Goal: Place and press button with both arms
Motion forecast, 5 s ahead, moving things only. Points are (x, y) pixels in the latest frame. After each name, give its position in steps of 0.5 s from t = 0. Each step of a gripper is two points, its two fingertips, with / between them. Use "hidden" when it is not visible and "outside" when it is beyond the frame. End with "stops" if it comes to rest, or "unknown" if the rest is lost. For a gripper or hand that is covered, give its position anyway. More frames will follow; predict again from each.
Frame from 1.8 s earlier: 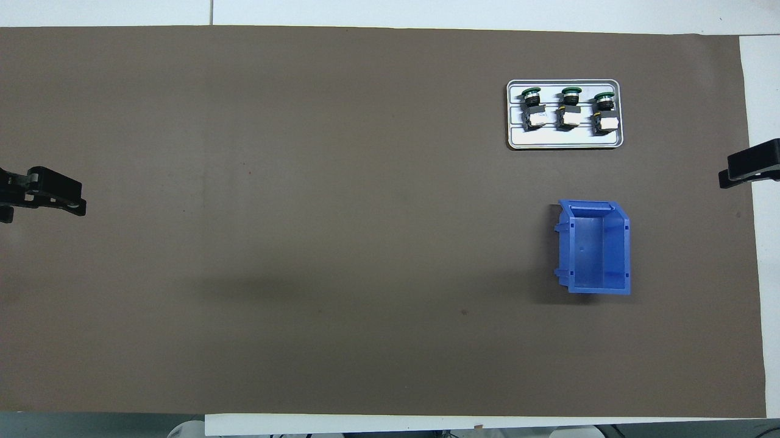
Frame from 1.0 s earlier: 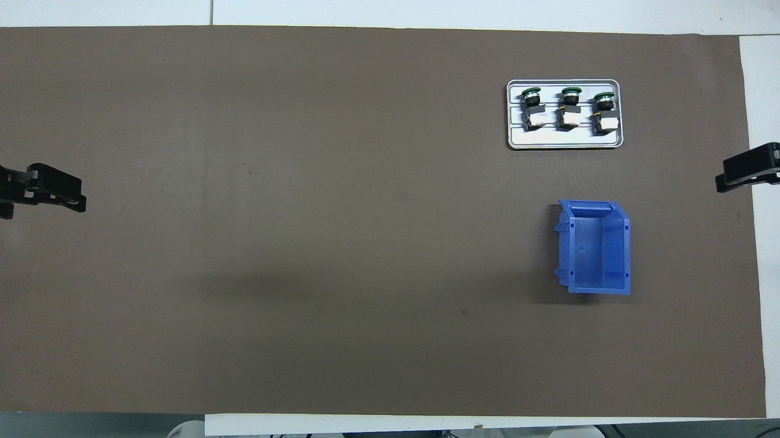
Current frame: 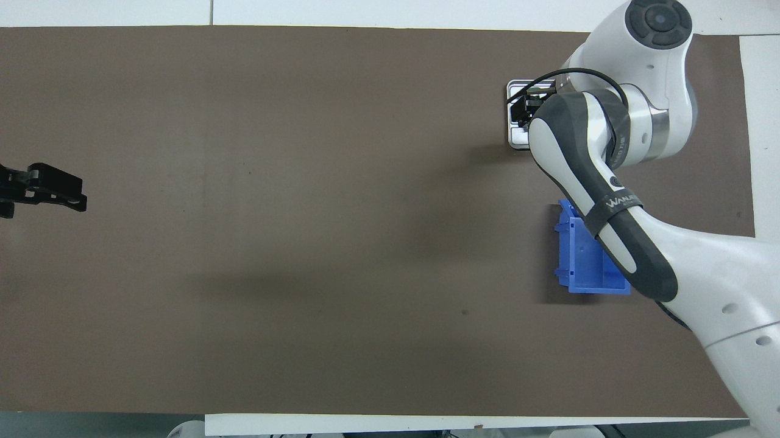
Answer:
robot's right gripper: (571, 119)/(523, 123) (560, 117)/(518, 121) (553, 114)/(516, 117) (552, 107)/(518, 112) (542, 109)/(524, 111) (547, 107)/(528, 109) (504, 140)/(482, 139) (438, 188)/(419, 178) (414, 216)/(408, 197) (407, 227)/(407, 209) (404, 236)/(401, 206)

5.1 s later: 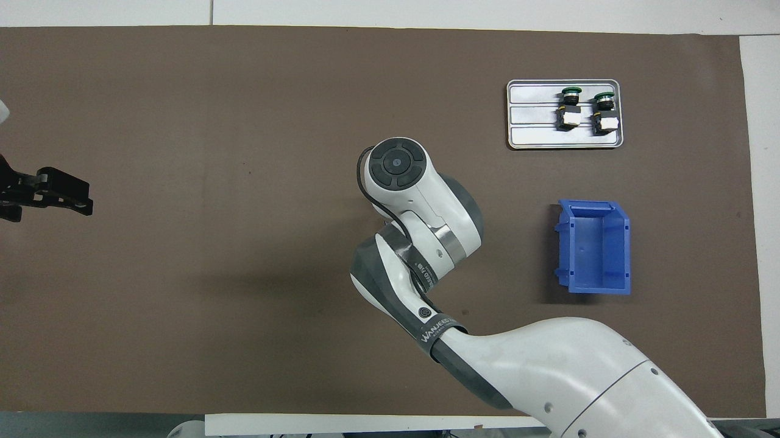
robot's left gripper: (83, 207)/(15, 214) (86, 206)/(18, 216) (131, 203)/(66, 222) (239, 197)/(196, 238) (319, 190)/(300, 237) (387, 206)/(379, 251) (401, 193)/(397, 236) (409, 200)/(406, 241) (409, 199)/(408, 237) (409, 208)/(409, 229) (407, 206)/(407, 221)
robot's right gripper: (404, 236)/(400, 202) (469, 194)/(449, 148) (628, 175)/(576, 141) (759, 178)/(690, 169) outside/(711, 190) outside/(714, 190) outside/(735, 193) stops

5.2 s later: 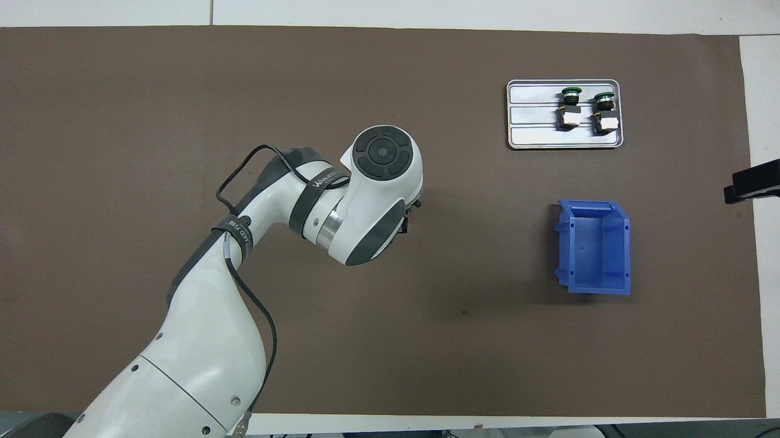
green push button: hidden (358, 190) (358, 190) (338, 191) (330, 196) (322, 189) (325, 197) (326, 202) (328, 206) (334, 208) (338, 213)
robot's left gripper: (400, 195)/(400, 210) (357, 180)/(357, 196) (357, 179)/(358, 195) (338, 180)/(339, 197) (330, 186)/(330, 202) (322, 180)/(324, 196) (326, 186)/(328, 202) (326, 195)/(328, 210) (330, 194)/(332, 210) (335, 198)/(337, 214) (339, 203)/(342, 218)

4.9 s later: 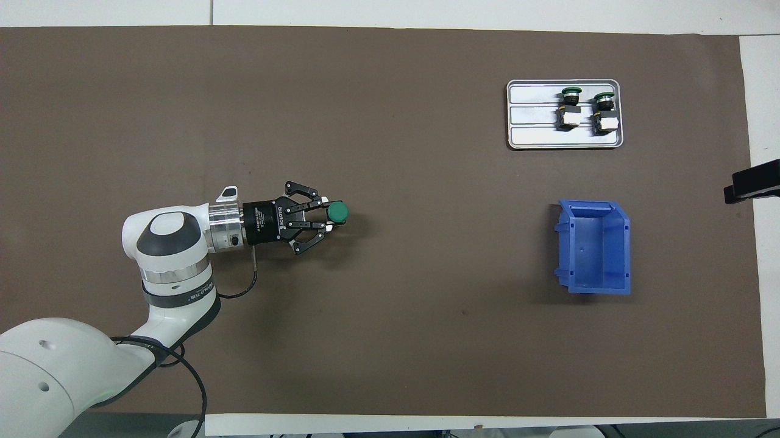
robot's left gripper: (338, 202)/(341, 217) (342, 206)/(344, 221) (337, 200)/(341, 224) (329, 189)/(336, 233) (322, 185)/(330, 230) (302, 178)/(309, 226) (292, 178)/(288, 229) (274, 174)/(250, 219) (296, 200)/(273, 223) (312, 205)/(305, 210) (329, 206)/(326, 208)

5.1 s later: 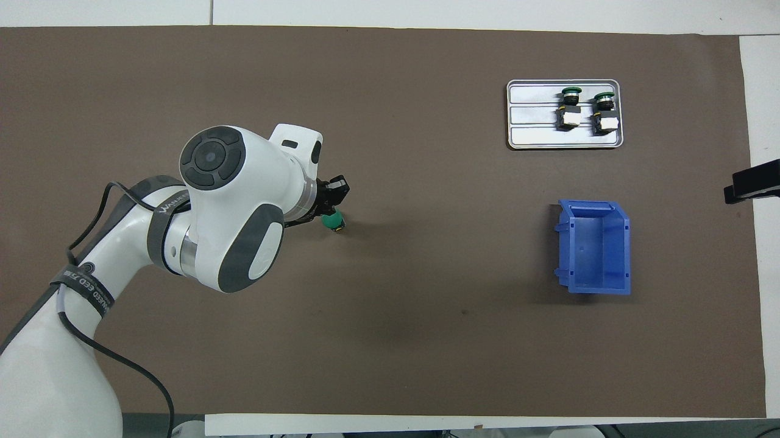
robot's left gripper: (330, 207)/(328, 208) (330, 212)/(328, 214) (329, 214)/(327, 215) (330, 215)/(327, 217) (320, 195)/(306, 204) (252, 158)/(209, 188) (139, 171)/(85, 193) (70, 199)/(9, 218) (60, 201)/outside (60, 191)/outside (59, 198)/outside
robot's right gripper: outside/(732, 195) outside/(732, 195) outside/(732, 195) outside/(732, 195) outside/(732, 195) outside/(732, 195) (750, 191)/(685, 199) (480, 197)/(422, 209) (345, 213)/(298, 229) (349, 216)/(308, 232) (347, 225)/(322, 235)

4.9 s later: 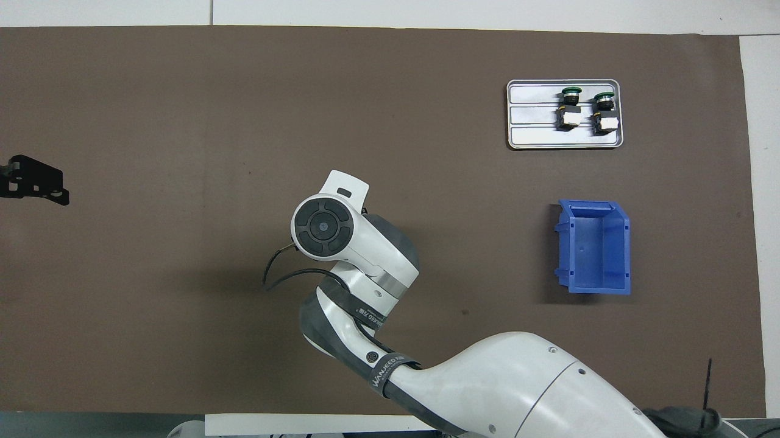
green push button: hidden hidden (496, 174) (608, 199) (615, 212) (603, 220) (591, 217) stops
robot's right gripper: (347, 224)/(321, 235) (354, 215)/(340, 221) (492, 179)/(474, 183) (627, 211)/(610, 215) (617, 223)/(601, 226) (604, 231)/(589, 234) (604, 231)/(585, 234) (610, 229)/(589, 232) (678, 215)/(625, 224) outside/(725, 193) outside/(720, 187)

